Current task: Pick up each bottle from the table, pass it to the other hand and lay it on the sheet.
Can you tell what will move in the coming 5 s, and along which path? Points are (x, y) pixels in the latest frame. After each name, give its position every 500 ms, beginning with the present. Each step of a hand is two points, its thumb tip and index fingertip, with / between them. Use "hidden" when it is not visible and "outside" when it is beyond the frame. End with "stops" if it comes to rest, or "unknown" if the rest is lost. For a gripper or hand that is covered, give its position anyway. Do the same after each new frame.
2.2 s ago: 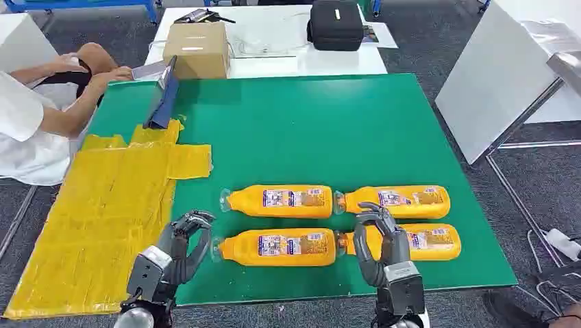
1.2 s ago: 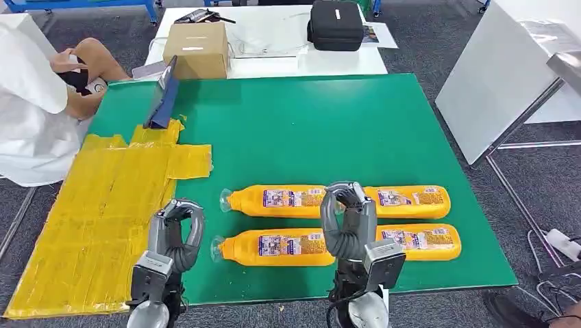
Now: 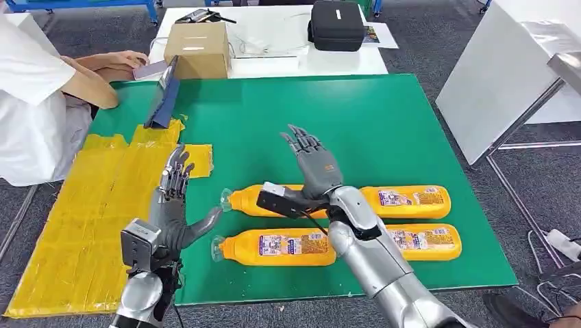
orange detergent bottle: (279, 201) (279, 201) (279, 201) (279, 201) (279, 192) (287, 168) (324, 141) (254, 179) (246, 184) (238, 189) (231, 187)
left robot hand: (220, 209)/(183, 146) (226, 201)/(192, 140) (230, 197)/(197, 140) (234, 197)/(203, 142) (236, 196)/(205, 142) (238, 196)/(207, 142) (241, 198)/(210, 143) (265, 216)/(249, 148) (258, 208)/(245, 150) (250, 201)/(242, 152) (250, 195)/(239, 149)
right robot hand: (292, 192)/(281, 134) (289, 212)/(276, 167) (294, 216)/(285, 174) (299, 217)/(292, 179) (302, 211)/(297, 175) (311, 196)/(313, 159) (338, 183)/(350, 142) (276, 217)/(288, 166) (265, 222)/(278, 172) (255, 226)/(269, 178) (250, 224)/(274, 170)
person's left hand: (138, 62)/(149, 60) (139, 62)/(161, 60) (140, 61)/(160, 60) (141, 61)/(160, 60) (139, 59)/(154, 61) (137, 54)/(145, 63) stops

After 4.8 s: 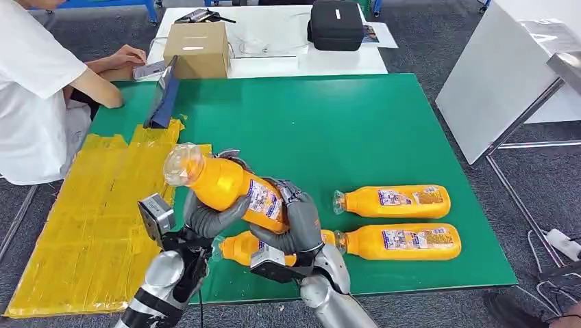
orange detergent bottle: (234, 190) (226, 182) (182, 162) (165, 185) (153, 203) (154, 200) (156, 194) (162, 195) (168, 196) (179, 131) (189, 93)
left robot hand: (248, 198)/(240, 151) (252, 189)/(238, 147) (209, 179)/(206, 134) (194, 198)/(191, 160) (182, 212)/(178, 180) (185, 207)/(176, 162) (182, 201)/(169, 155) (187, 201)/(167, 152) (192, 201)/(164, 149) (199, 200)/(168, 143) (204, 200)/(172, 141)
right robot hand: (251, 227)/(266, 179) (249, 221)/(286, 155) (264, 224)/(320, 151) (274, 220)/(331, 145) (281, 216)/(338, 138) (273, 215)/(317, 141) (258, 227)/(273, 158) (261, 242)/(261, 178) (263, 257)/(248, 199) (275, 259)/(260, 218) (287, 256)/(272, 220)
person's right hand: outside outside outside outside outside outside outside outside (143, 165)/(145, 177) (158, 127)/(177, 142) (149, 93)/(173, 107)

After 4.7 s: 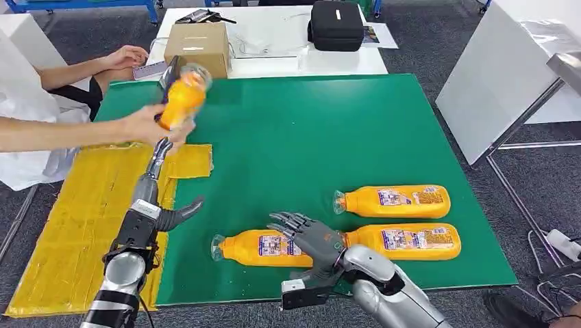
orange detergent bottle: (184, 98) (193, 89) (201, 81) (208, 74) stops
orange detergent bottle: (276, 248) (275, 242) (273, 235) (272, 229) (270, 227) (270, 226) (277, 216) (301, 184) (322, 149) (306, 156) (289, 165)
orange detergent bottle: (395, 201) (395, 201) (395, 201) (395, 201) (395, 201) (395, 201) (398, 201) (407, 201) stops
left robot hand: (202, 199)/(170, 140) (206, 201)/(174, 142) (210, 203)/(178, 144) (215, 204)/(182, 144) (221, 202)/(191, 141) (229, 200)/(200, 136) (236, 201)/(207, 136) (239, 207)/(210, 141) (242, 209)/(213, 143) (248, 210)/(223, 142) (253, 211)/(232, 143)
right robot hand: (281, 259)/(267, 226) (290, 254)/(276, 216) (299, 249)/(285, 206) (304, 244)/(291, 197) (297, 244)/(284, 195) (294, 244)/(277, 201) (299, 235)/(285, 198) (314, 212)/(318, 172) (323, 187)/(353, 145) (310, 194)/(338, 151) (296, 203)/(322, 157)
person's right hand: (166, 108)/(193, 124) (138, 83)/(159, 95) (110, 58)/(124, 67) (88, 38)/(96, 43) outside outside outside outside outside outside outside
person's left hand: (140, 53)/(147, 62) (140, 57)/(152, 61) (140, 61)/(157, 60) (141, 63)/(162, 60) (141, 62)/(163, 60) (141, 63)/(163, 61) (141, 63)/(162, 62) stops

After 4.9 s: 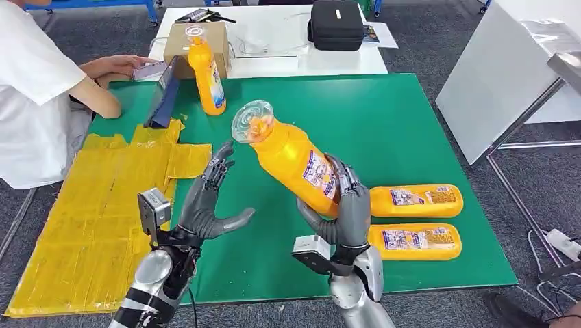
orange detergent bottle: (293, 162) (273, 176) (252, 189) (242, 198) (243, 198) (235, 195) (224, 184) (212, 174) (194, 164) (153, 161) (163, 183)
left robot hand: (253, 211)/(231, 141) (254, 212)/(239, 148) (255, 213)/(248, 155) (259, 213)/(257, 171) (262, 214)/(259, 167) (261, 221)/(253, 141) (251, 206)/(239, 144) (240, 191)/(225, 148) (223, 178)/(207, 148) (178, 177)/(178, 137) (187, 195)/(190, 162)
right robot hand: (300, 200)/(327, 155) (279, 213)/(301, 166) (259, 227)/(275, 177) (249, 235)/(262, 184) (251, 236)/(264, 186) (252, 236)/(262, 180) (253, 231)/(273, 172) (255, 227)/(284, 164) (265, 220)/(304, 154) (311, 200)/(357, 143) (313, 193)/(359, 135)

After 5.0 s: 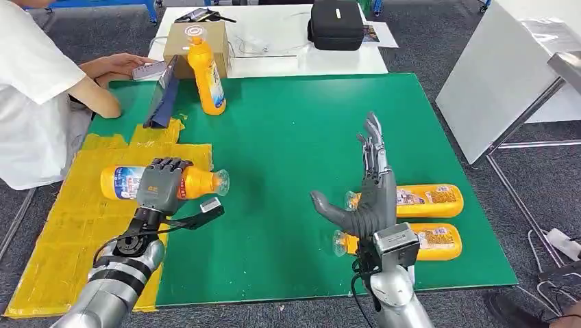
orange detergent bottle: (163, 183) (162, 186) (161, 189) (161, 192) (160, 192) (160, 192) (162, 193) (194, 122) (205, 102) (208, 100) (212, 98)
left robot hand: (187, 195)/(190, 162) (195, 197)/(191, 160) (203, 199)/(193, 157) (211, 201)/(194, 155) (213, 208)/(190, 155) (217, 214)/(190, 156) (228, 214)/(204, 155) (233, 210)/(211, 151) (237, 208)/(216, 148) (241, 207)/(219, 147) (244, 206)/(223, 146)
right robot hand: (313, 193)/(359, 135) (310, 194)/(356, 136) (308, 194)/(353, 136) (305, 195)/(350, 137) (333, 198)/(356, 141) (362, 201)/(367, 146) (395, 198)/(396, 151) (411, 200)/(410, 159) (412, 203)/(407, 167) (409, 206)/(401, 174) (406, 209)/(395, 181)
person's right hand: outside outside outside outside outside (91, 62)/(100, 70) (147, 160)/(157, 177) (183, 118)/(207, 131) (179, 90)/(202, 99) (168, 75)/(185, 80) (156, 60)/(167, 62)

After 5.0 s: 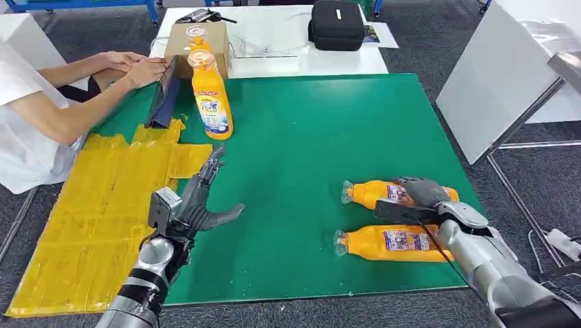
orange detergent bottle: (402, 197) (371, 179) (340, 161) (310, 149) (286, 163) (263, 176) (242, 187) (236, 188) (219, 177) (194, 160) (169, 142)
left robot hand: (244, 206)/(223, 146) (249, 206)/(230, 145) (255, 207)/(236, 145) (260, 208)/(241, 144) (265, 213)/(246, 146) (270, 218)/(251, 148) (266, 216)/(256, 158) (263, 215)/(256, 167) (245, 201)/(233, 155) (217, 180)/(198, 136) (189, 159)/(163, 117)
right robot hand: (406, 209)/(395, 181) (372, 197)/(374, 166) (338, 185)/(353, 150) (305, 178)/(331, 140) (280, 192)/(308, 154) (255, 205)/(285, 167) (237, 216)/(265, 177) (235, 217)/(260, 179) (239, 217)/(264, 171) (247, 216)/(272, 157) (255, 216)/(281, 142)
person's right hand: (156, 60)/(167, 62) (156, 59)/(167, 62) (156, 59)/(168, 62) (155, 59)/(167, 63) (151, 58)/(161, 63) stops

